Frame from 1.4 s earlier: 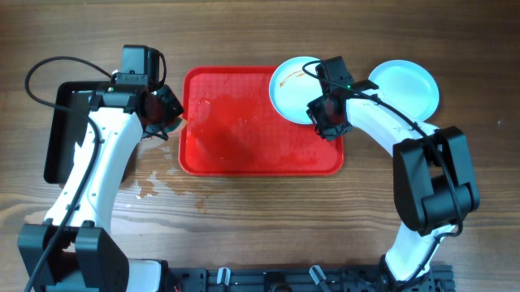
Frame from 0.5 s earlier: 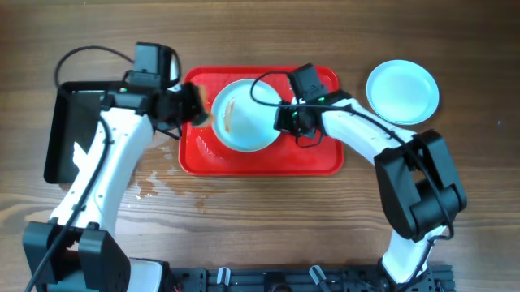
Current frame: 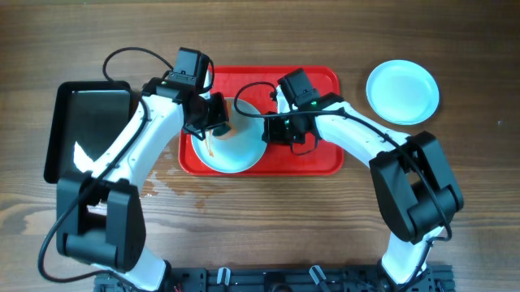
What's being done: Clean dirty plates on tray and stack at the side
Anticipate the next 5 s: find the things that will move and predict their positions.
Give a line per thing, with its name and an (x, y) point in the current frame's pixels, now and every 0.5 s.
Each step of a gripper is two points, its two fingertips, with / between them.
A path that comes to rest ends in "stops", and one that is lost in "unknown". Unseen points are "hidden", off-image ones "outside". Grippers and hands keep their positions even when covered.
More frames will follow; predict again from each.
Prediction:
light blue plate: (229, 135) (230, 136) (231, 136) (233, 135) (237, 129) (239, 126) (238, 126) (237, 127) (236, 127) (236, 128) (233, 132)
green and orange sponge: (223, 123) (224, 126) (225, 128) (228, 129) (236, 124) (238, 126) (224, 133) (221, 119) (242, 116) (237, 120) (215, 128)
robot's left gripper: (221, 119)/(221, 119) (222, 117)/(222, 117) (224, 122)/(224, 122) (225, 126)/(225, 126) (231, 124)/(231, 124) (239, 126)/(239, 126) (217, 133)/(217, 133) (206, 115)/(207, 115) (244, 111)/(244, 111) (244, 118)/(244, 118) (204, 127)/(204, 127)
robot's right gripper: (264, 138)/(264, 138) (261, 136)/(274, 139) (269, 132)/(277, 133) (266, 135)/(271, 136) (273, 130)/(273, 130) (273, 130)/(273, 130) (273, 131)/(273, 131) (271, 132)/(271, 132) (271, 132)/(271, 132) (271, 133)/(272, 133) (268, 136)/(268, 136)

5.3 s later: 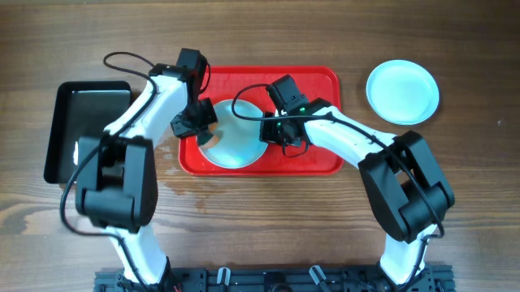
light blue plate: (232, 134) (233, 134) (234, 134) (233, 131) (233, 126) (238, 131) (267, 88) (298, 58) (313, 55) (317, 56) (332, 63)
green and orange sponge: (208, 134) (216, 137) (224, 140) (223, 136) (210, 125) hidden (204, 110) stops
robot's left gripper: (201, 130)/(201, 130) (240, 112)/(240, 112) (248, 129)/(248, 129) (203, 133)/(203, 133) (201, 109)/(201, 109) (181, 83)/(181, 82) (202, 102)/(202, 102) stops
robot's right gripper: (267, 136)/(268, 136) (270, 135)/(270, 135) (271, 136)/(271, 136) (269, 137)/(269, 137) (267, 136)/(267, 136) (273, 135)/(274, 136) (304, 78)/(304, 78) (314, 44)/(314, 43) (326, 39)/(326, 39) (326, 37)/(326, 37) (360, 65)/(360, 65)

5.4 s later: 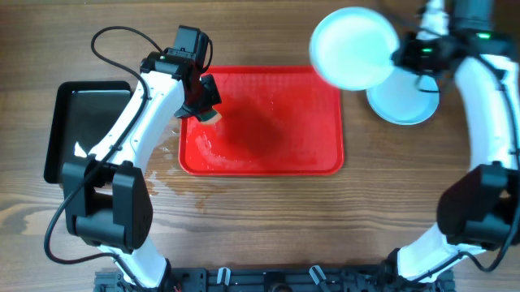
light blue plate: (354, 49) (423, 56) (408, 84) (403, 91) stops
green and orange sponge: (207, 113) (207, 113) (207, 113) (208, 109) (159, 100) (104, 121) (93, 141) stops
robot's left gripper: (205, 104)/(205, 104) (205, 104)/(205, 104) (205, 104)/(205, 104) (205, 102)/(205, 102) (151, 87)/(151, 87) (91, 118)/(91, 118) (85, 142)/(94, 123) (62, 130)/(77, 89) stops
robot's right gripper: (392, 57)/(392, 57) (454, 79)/(454, 79) (445, 96)/(448, 100) (414, 89)/(420, 98) (336, 93)/(344, 97) (290, 106)/(300, 107) (289, 106)/(301, 108) (296, 109)/(302, 108) (286, 155)/(312, 142) (291, 166)/(327, 157) (317, 178)/(354, 140)

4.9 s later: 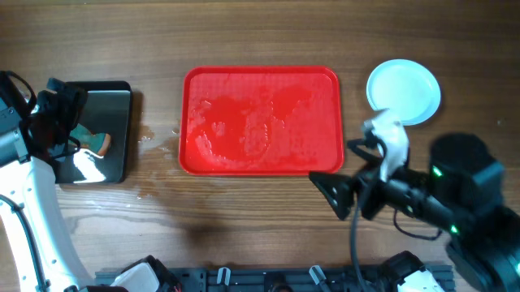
robot's left gripper: (63, 132)/(78, 91) (63, 132)/(78, 91) (63, 132)/(78, 91) (63, 132)/(78, 91) (63, 132)/(78, 91) (63, 132)/(78, 91) (63, 132)/(78, 91) (105, 125)/(131, 94) (151, 141)/(185, 131) (150, 159)/(184, 152) (147, 160)/(183, 157)
robot's right gripper: (311, 172)/(347, 142) (326, 181)/(365, 144) (341, 168)/(386, 141) (343, 160)/(387, 141) (365, 153)/(411, 144) stops

